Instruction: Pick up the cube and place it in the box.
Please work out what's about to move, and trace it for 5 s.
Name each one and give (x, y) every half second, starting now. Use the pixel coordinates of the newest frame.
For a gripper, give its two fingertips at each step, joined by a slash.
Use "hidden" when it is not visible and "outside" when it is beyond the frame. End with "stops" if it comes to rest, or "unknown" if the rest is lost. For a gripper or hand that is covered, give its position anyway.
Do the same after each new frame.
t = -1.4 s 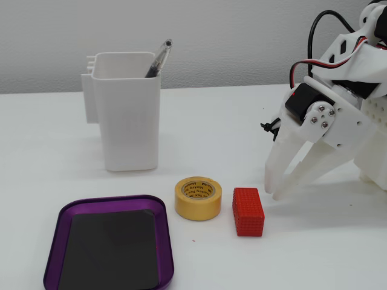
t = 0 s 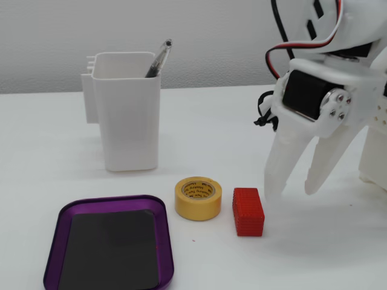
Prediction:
red block: (248, 212) (248, 212) (249, 212) (252, 213) (253, 213) (258, 209) (226, 178) (173, 147) (151, 180) (129, 213) (124, 219)
gripper: (291, 172)/(317, 189) (258, 177)/(275, 194) (247, 177)/(263, 194) (252, 182)/(268, 199) (255, 192)/(271, 210) (257, 193)/(262, 199) (241, 148)/(245, 153) (162, 137)/(165, 142) (124, 186)/(126, 193) (135, 196)/(137, 204) (134, 112)/(138, 125)

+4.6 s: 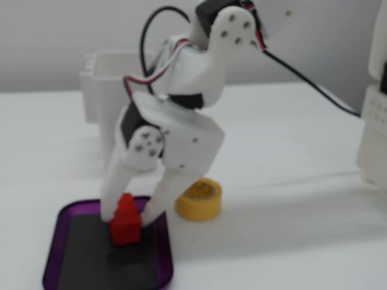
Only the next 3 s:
gripper: (140, 194)/(142, 205) (142, 66)/(147, 77) (259, 56)/(270, 66) (279, 167)/(290, 180) (285, 169)/(285, 169) stops

